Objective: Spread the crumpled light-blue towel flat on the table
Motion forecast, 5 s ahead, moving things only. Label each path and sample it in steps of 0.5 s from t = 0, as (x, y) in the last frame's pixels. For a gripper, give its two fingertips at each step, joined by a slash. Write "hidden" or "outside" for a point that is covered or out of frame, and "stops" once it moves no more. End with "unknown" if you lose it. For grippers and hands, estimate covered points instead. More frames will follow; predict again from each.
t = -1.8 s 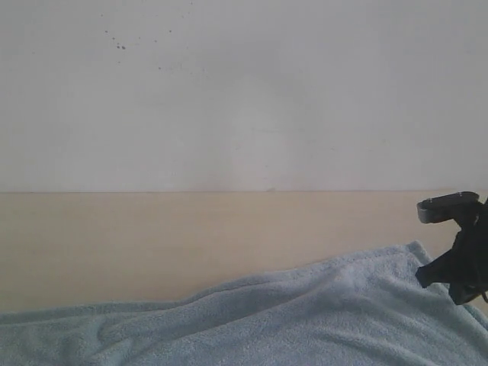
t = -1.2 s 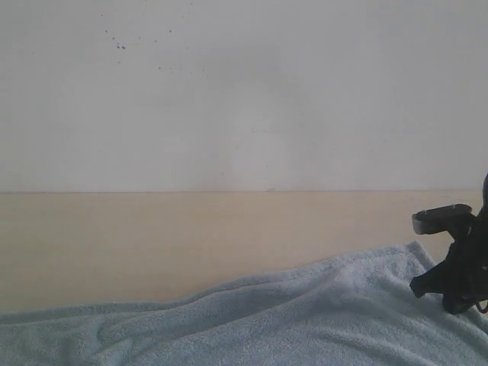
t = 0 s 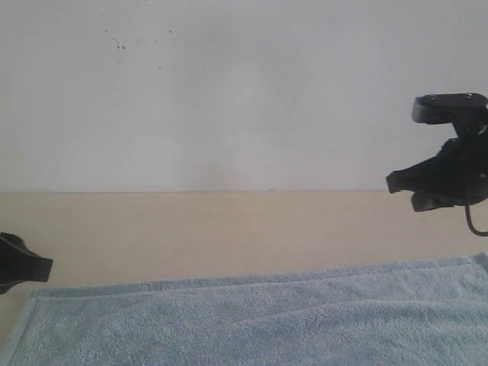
robot's left gripper: (18, 268)/(43, 271) (52, 287)/(55, 287) (39, 299)/(42, 299) (50, 307)/(52, 307) (55, 296)/(58, 296) (31, 293)/(33, 293) (92, 212)/(95, 212) (60, 206)/(63, 205) outside outside outside
robot's right gripper: (413, 204)/(420, 203) (378, 196)/(384, 195) (366, 195)/(372, 194) (362, 195)/(368, 194) (361, 196)/(367, 195) (361, 196)/(367, 195) (362, 196)/(368, 195) (418, 242)/(425, 241) (486, 234)/outside outside outside

